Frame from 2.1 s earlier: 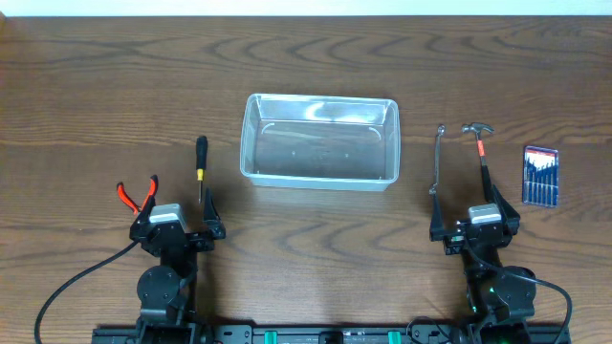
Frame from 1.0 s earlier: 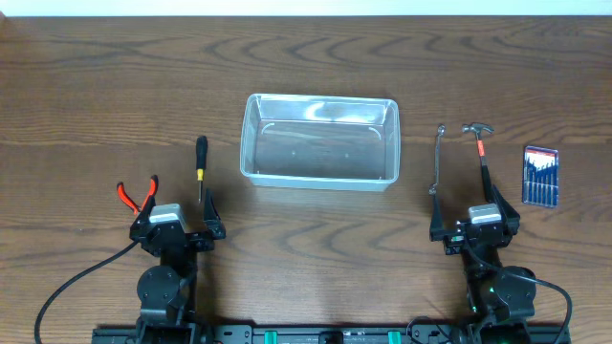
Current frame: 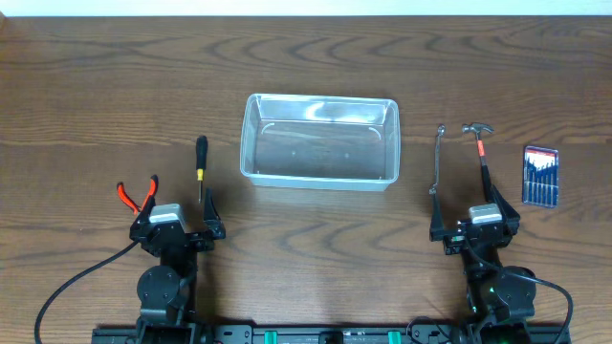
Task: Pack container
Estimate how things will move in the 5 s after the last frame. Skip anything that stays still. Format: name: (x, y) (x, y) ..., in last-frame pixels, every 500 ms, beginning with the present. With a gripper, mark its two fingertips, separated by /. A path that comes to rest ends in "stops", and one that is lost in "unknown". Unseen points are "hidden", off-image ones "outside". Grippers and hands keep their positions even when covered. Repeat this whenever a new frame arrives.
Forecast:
robot's left gripper: (154, 198)/(205, 191) (154, 198)/(205, 191) (154, 198)/(205, 191) (154, 198)/(205, 191) (154, 198)/(205, 191) (161, 205)/(212, 200) (159, 185)/(215, 184) (166, 172)/(222, 170) (159, 162)/(214, 159) stops
robot's right gripper: (436, 195)/(490, 187) (436, 195)/(490, 187) (436, 195)/(490, 187) (436, 194)/(489, 189) (436, 194)/(489, 189) (436, 197)/(489, 192) (450, 182)/(508, 176) (457, 167)/(517, 160) (477, 144)/(532, 151) (471, 151)/(519, 150) (466, 155)/(508, 151)

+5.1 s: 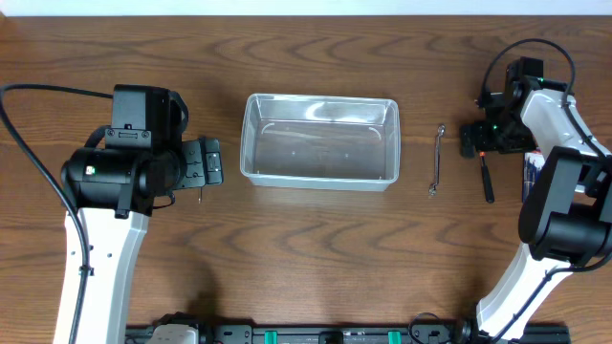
small claw hammer: (482, 161) (482, 161) (480, 161) (482, 131) (436, 110) (354, 130) (339, 157) stops
robot's left gripper: (157, 164)/(212, 161) (157, 164)/(212, 161) (157, 164)/(213, 161) (157, 164)/(213, 161) (157, 165)/(212, 161) (157, 165)/(212, 161) (157, 168)/(212, 165) (157, 170)/(212, 166) (157, 171)/(212, 168) (156, 175)/(212, 171) (156, 178)/(212, 174)
robot's right gripper: (464, 154)/(506, 150) (463, 154)/(495, 151) (474, 155)/(482, 154) (479, 152)/(480, 152) (425, 67)/(426, 67) (330, 135)/(330, 134) (328, 162)/(329, 148) (350, 71)/(387, 35) (462, 108)/(515, 120) (431, 141)/(475, 152) (428, 150)/(471, 160)

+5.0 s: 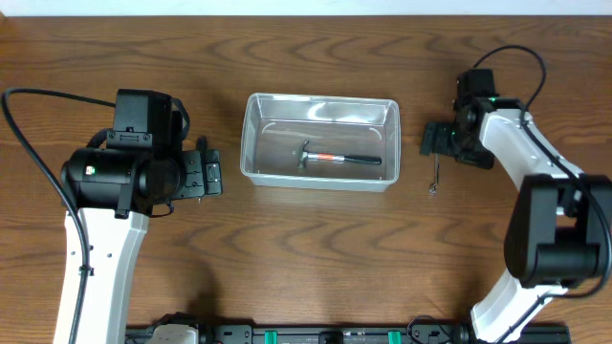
silver wrench: (437, 161) (437, 161) (438, 160) (439, 160) (443, 142) (392, 132) (342, 152) (348, 172) stops
robot's right gripper: (428, 150)/(471, 160) (425, 152)/(467, 161) (428, 150)/(461, 157) (443, 153)/(443, 153) (445, 152)/(445, 152) (367, 75)/(367, 75) (329, 159)/(329, 159) (332, 181)/(335, 156) (405, 69)/(458, 38) (564, 125)/outside (532, 163)/(580, 179)

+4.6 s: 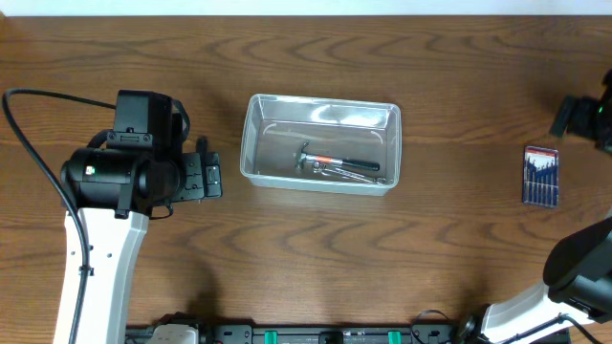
blue precision screwdriver set: (540, 176) (540, 176) (540, 176) (539, 176) (538, 175) (536, 175) (532, 177) (503, 97) (384, 126) (345, 142) (346, 147)
robot's right gripper: (558, 139)/outside (528, 164)/(576, 178) (525, 161)/(572, 172) (515, 170)/(558, 181) (519, 169)/(554, 178) (521, 169)/(552, 177) (520, 171)/(550, 179) (470, 84)/(504, 75) (336, 133)/(346, 104) (336, 155)/(345, 129) (334, 161)/(346, 124)

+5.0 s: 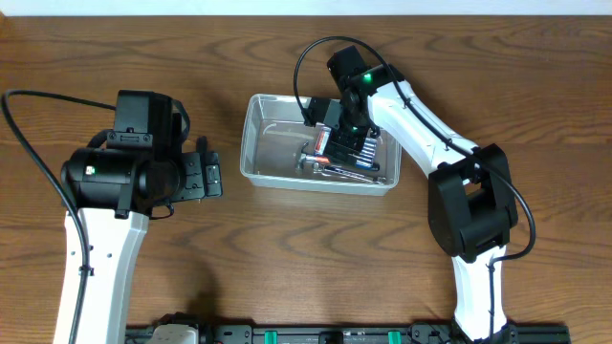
black and yellow screwdriver: (201, 168) (201, 168) (201, 168) (201, 168) (201, 168) (201, 168) (201, 168) (200, 168) (196, 168) (193, 166) (214, 101)
robot's left gripper: (156, 181)/(212, 177) (157, 178)/(212, 174) (159, 160)/(206, 154) (168, 165)/(210, 165) (173, 155)/(214, 156) (173, 151)/(214, 152) (176, 159)/(216, 160) (183, 164)/(209, 164) (194, 164)/(198, 164) (194, 167)/(197, 167) (224, 89)/(228, 90)
robot's right gripper: (334, 161)/(346, 124) (346, 76)/(376, 28) (536, 54)/(600, 48) (543, 55)/(605, 53) (543, 56)/(605, 54) (543, 56)/(605, 54) (543, 56)/(605, 54) (543, 56)/(605, 54) (543, 56)/(605, 54) (543, 56)/(605, 54) (557, 56)/outside

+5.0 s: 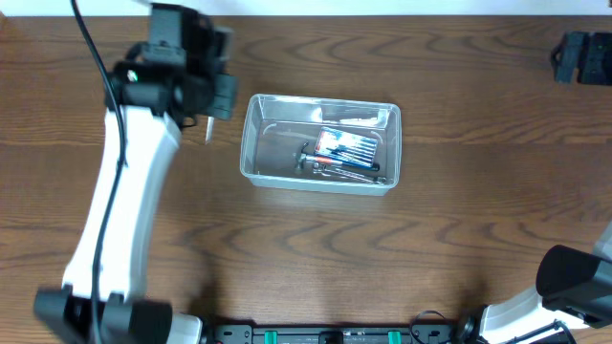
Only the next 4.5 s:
black and yellow screwdriver: (214, 101) hidden (314, 163) (314, 172) (314, 177) stops
robot's left gripper: (224, 89)/(228, 90) (327, 137)/(328, 140) (319, 156)/(321, 163) (303, 142)/(311, 162) (77, 118)/(143, 116) (85, 189)/(137, 176) (119, 190)/(164, 183) (134, 197)/(177, 191) (138, 200)/(180, 195) (139, 206)/(180, 201)
robot's right gripper: (557, 56)/outside (558, 56)/outside (558, 56)/outside (558, 56)/outside (557, 55)/outside (556, 59)/outside (553, 65)/outside (553, 65)/outside (549, 74)/(609, 80) (547, 79)/(606, 85)

